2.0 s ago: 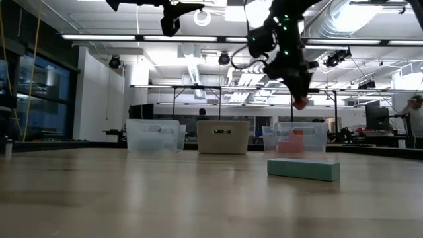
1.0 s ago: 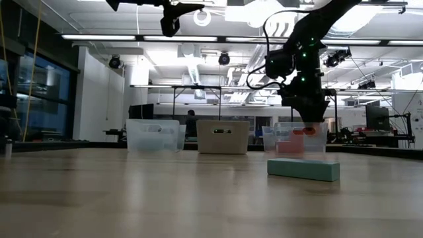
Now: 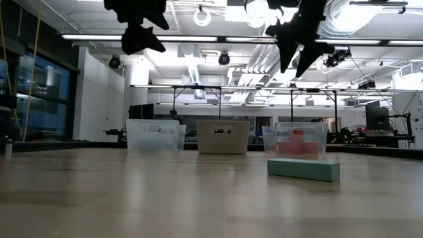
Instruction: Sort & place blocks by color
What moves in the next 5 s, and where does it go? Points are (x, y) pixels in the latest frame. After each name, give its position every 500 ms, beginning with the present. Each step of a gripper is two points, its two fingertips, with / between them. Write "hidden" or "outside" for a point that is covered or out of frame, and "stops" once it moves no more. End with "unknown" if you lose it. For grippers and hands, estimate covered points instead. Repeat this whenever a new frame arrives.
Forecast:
robot's left gripper: (166, 50)/(169, 32) (134, 51)/(136, 30) (97, 44)/(98, 16) (18, 81)/(0, 50) outside outside outside outside outside outside (104, 99)/(105, 91)

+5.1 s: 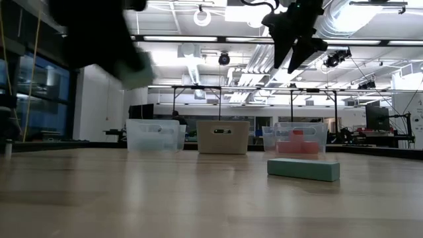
small green block: (134, 71) (182, 68) (172, 88) (162, 117) (157, 135) (156, 143) stops
robot's left gripper: (135, 86)/(138, 79) (183, 73)/(187, 70) (172, 91)/(175, 90) (165, 117)/(167, 116) (159, 134)/(161, 135) (162, 133)/(165, 134) (161, 129)/(167, 129) (160, 95)/(167, 91) (155, 72)/(162, 63) (143, 67)/(151, 56) (139, 64)/(147, 52)
robot's right gripper: (276, 70)/(288, 74) (276, 69)/(288, 74) (274, 69)/(287, 74) (269, 67)/(283, 73) (269, 67)/(283, 73) (266, 65)/(280, 72) (264, 60)/(279, 68) (257, 33)/(271, 48) (266, 52)/(282, 69) (276, 94)/(294, 107) (295, 134)/(311, 140)

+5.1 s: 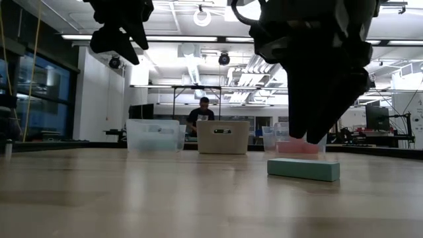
long green block: (303, 169) (303, 169) (303, 169) (301, 168) (260, 118) (214, 74) (195, 62) (187, 58) (179, 54) stops
robot's left gripper: (139, 64)/(147, 52) (139, 64)/(147, 52) (139, 64)/(147, 53) (139, 64)/(147, 53) (139, 65)/(146, 53) (141, 68)/(150, 57) (167, 54)/(175, 38) (168, 60)/(176, 46) (174, 62)/(182, 47) (177, 55)/(179, 49) (179, 52)/(179, 51)
robot's right gripper: (296, 137)/(312, 142) (301, 150)/(315, 152) (312, 174)/(324, 171) (311, 172)/(317, 170) (271, 122)/(277, 124) (218, 68)/(223, 71) (199, 66)/(204, 68) (188, 60)/(192, 62) (181, 55)/(185, 57) stops

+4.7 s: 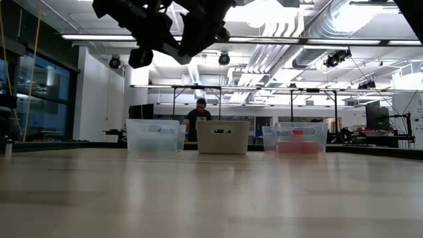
long green block: (176, 54) (176, 56) (168, 85) (159, 113) (159, 125) (159, 136) (159, 140) stops
robot's left gripper: (178, 52)/(178, 51) (178, 53)/(179, 52) (170, 68)/(170, 68) (160, 108)/(160, 108) (164, 129)/(165, 128) (164, 129)/(168, 127) (164, 96)/(169, 93) (161, 22)/(163, 13) outside (108, 13)/(103, 0) (114, 46)/(111, 36)
robot's right gripper: (181, 56)/(186, 58) (180, 58)/(186, 61) (181, 45)/(192, 51) (177, 28)/(189, 36) (181, 32)/(193, 39) (184, 34)/(195, 41) (196, 42)/(207, 46) (223, 33)/(231, 34) (236, 23)/(243, 30) (265, 32)/(271, 42) (287, 55)/(292, 65)

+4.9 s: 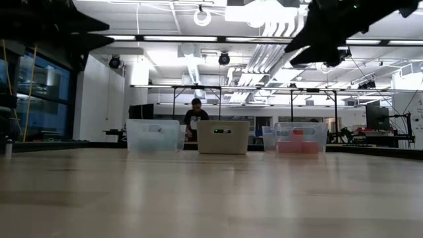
robot's left gripper: (113, 38)/(110, 28) (115, 64)/(112, 56) (116, 73)/(113, 66) stops
robot's right gripper: (283, 51)/(288, 63) (302, 65)/(306, 76) (317, 74)/(320, 85) (324, 69)/(324, 81) stops

